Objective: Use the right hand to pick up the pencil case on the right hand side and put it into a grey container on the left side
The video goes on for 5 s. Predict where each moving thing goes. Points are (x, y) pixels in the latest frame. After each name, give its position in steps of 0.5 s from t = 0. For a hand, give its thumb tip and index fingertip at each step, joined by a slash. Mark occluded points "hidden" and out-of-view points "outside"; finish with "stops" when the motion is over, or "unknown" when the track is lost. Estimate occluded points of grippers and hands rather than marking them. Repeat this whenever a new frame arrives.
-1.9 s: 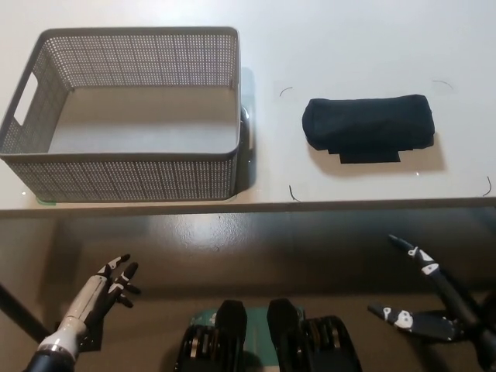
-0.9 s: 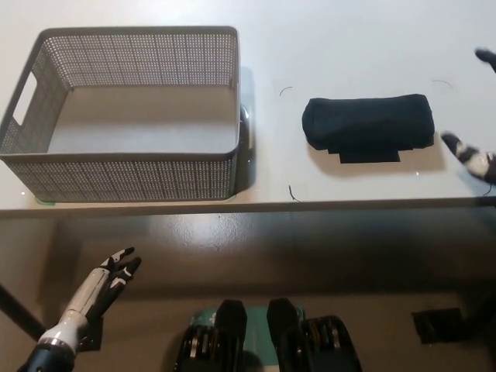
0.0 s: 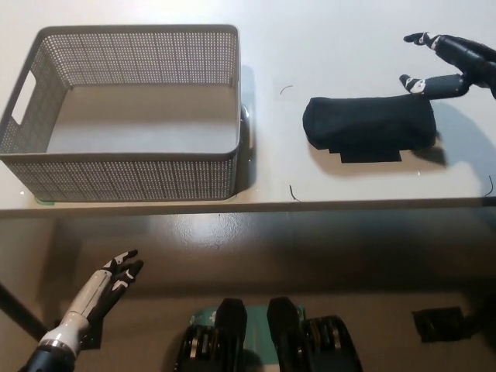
black pencil case: (369, 124) (369, 124) (369, 124) (369, 124) (369, 124) (369, 124) (370, 123) (373, 122) (379, 122) (391, 121) (381, 84)
left robot hand: (142, 261)/(137, 251) (146, 263)/(142, 254) (148, 263)/(144, 253) (150, 261)/(148, 249) (152, 259)/(150, 245) (153, 254)/(152, 239) (153, 245)/(151, 226) (155, 236)/(152, 218) (157, 231)/(153, 215) (143, 230)/(146, 215) (132, 237)/(135, 217)
right robot hand: (401, 77)/(404, 39) (374, 94)/(386, 43) (360, 101)/(372, 43) (348, 115)/(357, 63) (331, 135)/(339, 86) (329, 141)/(338, 95) (332, 140)/(339, 97) (339, 137)/(346, 97) (350, 130)/(358, 96) (361, 118)/(367, 84) (354, 74)/(365, 45)

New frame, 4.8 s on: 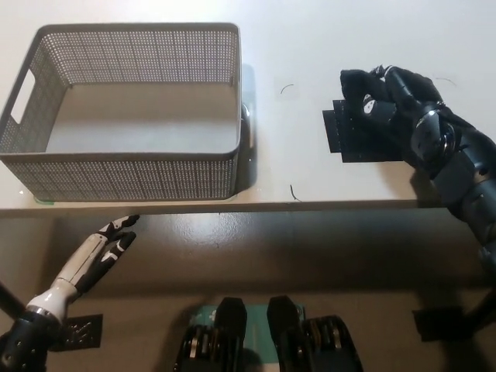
black pencil case: (392, 112) (365, 43) (322, 0) (200, 19) (136, 48) (153, 110) (146, 105) stops
left robot hand: (135, 233)/(139, 216) (128, 243)/(129, 219) (126, 265)/(127, 241) (138, 271)/(141, 247) (148, 270)/(152, 247) (155, 264)/(160, 241) (160, 257)/(164, 232) (159, 259)/(164, 235) (158, 267)/(162, 244) (156, 280)/(160, 258) (155, 287)/(159, 266)
right robot hand: (364, 107)/(370, 74) (339, 25)/(357, 0) outside (122, 4)/(151, 0) (111, 21)/(129, 0) (112, 72)/(119, 12) (133, 88)/(146, 22) (142, 92)/(158, 21) (181, 144)/(197, 70) (241, 196)/(260, 118) (305, 248)/(328, 165)

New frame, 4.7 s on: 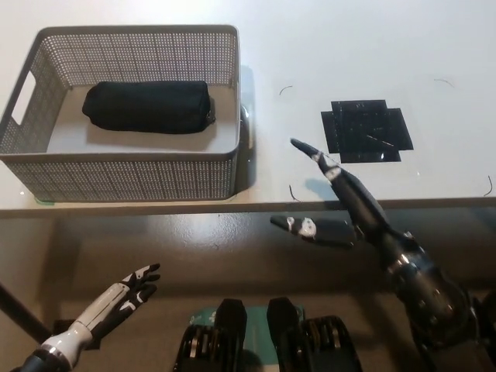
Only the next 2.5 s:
left robot hand: (155, 287)/(160, 265) (155, 287)/(159, 267) (138, 278)/(142, 258) (130, 271)/(132, 250) (129, 258)/(132, 237) (129, 248)/(132, 227)
right robot hand: (270, 219)/(291, 140) (335, 273)/(360, 187) (376, 288)/(402, 227) (379, 273)/(402, 226) (375, 267)/(396, 223) (370, 265)/(390, 221)

